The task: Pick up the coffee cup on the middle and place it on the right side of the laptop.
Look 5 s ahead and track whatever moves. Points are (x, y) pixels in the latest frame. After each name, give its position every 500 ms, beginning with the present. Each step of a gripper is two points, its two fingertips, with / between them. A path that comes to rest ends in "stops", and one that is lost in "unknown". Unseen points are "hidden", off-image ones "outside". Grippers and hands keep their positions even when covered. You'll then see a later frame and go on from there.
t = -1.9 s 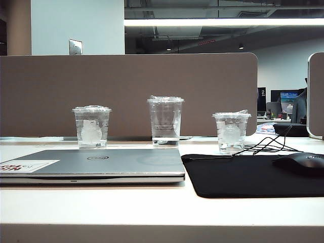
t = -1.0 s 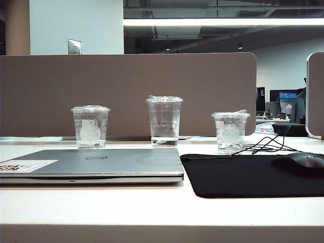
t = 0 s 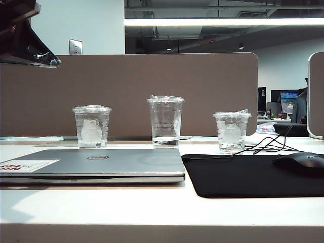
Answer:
robot's right gripper: outside (211, 68)/(239, 93) (167, 121)/(191, 131) (160, 132)/(184, 137) (156, 141)/(180, 145) (153, 140)/(176, 144) (152, 137)/(175, 140) (152, 139)/(175, 142) (152, 138)/(175, 141) (151, 136)/(174, 139) (154, 137)/(170, 139)

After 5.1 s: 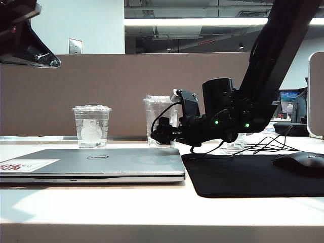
tall clear plastic cup with lid: (161, 121) (161, 122) (162, 119) (162, 106) (175, 102) (197, 92) (221, 104) (225, 112) (225, 121) (223, 127) (223, 129)
robot's left gripper: (59, 64)/(59, 64) (59, 64)/(59, 64) (59, 64)/(59, 64) (59, 64)/(59, 64) (59, 64)/(59, 64) (59, 64)/(59, 64) (59, 62)/(59, 62) (79, 63)/(79, 63) (83, 58)/(83, 58) (82, 58)/(82, 58) (81, 52)/(81, 52)
robot's right gripper: (152, 137)/(172, 139) (155, 136)/(169, 139) (155, 131)/(169, 134) (155, 117)/(168, 121) (168, 113)/(183, 118) (188, 106)/(205, 112) (212, 122)/(231, 128) (216, 128)/(236, 133) (218, 143)/(239, 146) (215, 143)/(240, 147) (210, 140)/(243, 148)

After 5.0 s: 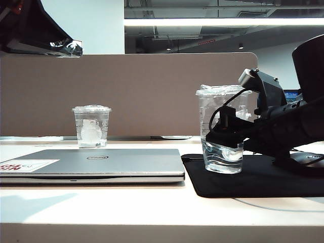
robot's left gripper: (81, 52)/(81, 52) (71, 63)/(71, 63) (58, 53)/(58, 53) (13, 28)/(13, 28) outside outside outside outside outside outside outside
robot's right gripper: (209, 140)/(242, 148) (227, 120)/(262, 132) (249, 93)/(283, 114) (257, 73)/(258, 74) (258, 74)/(259, 74) (258, 74)/(259, 74) (258, 68)/(259, 68) (258, 68)/(259, 68) (258, 68)/(259, 69) (259, 64)/(259, 64) (263, 61)/(263, 61)

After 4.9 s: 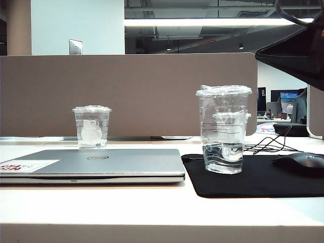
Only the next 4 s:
robot's right gripper: (261, 59)/(261, 60) (280, 51)/(280, 51) (320, 50)/(320, 50) outside outside outside outside outside outside

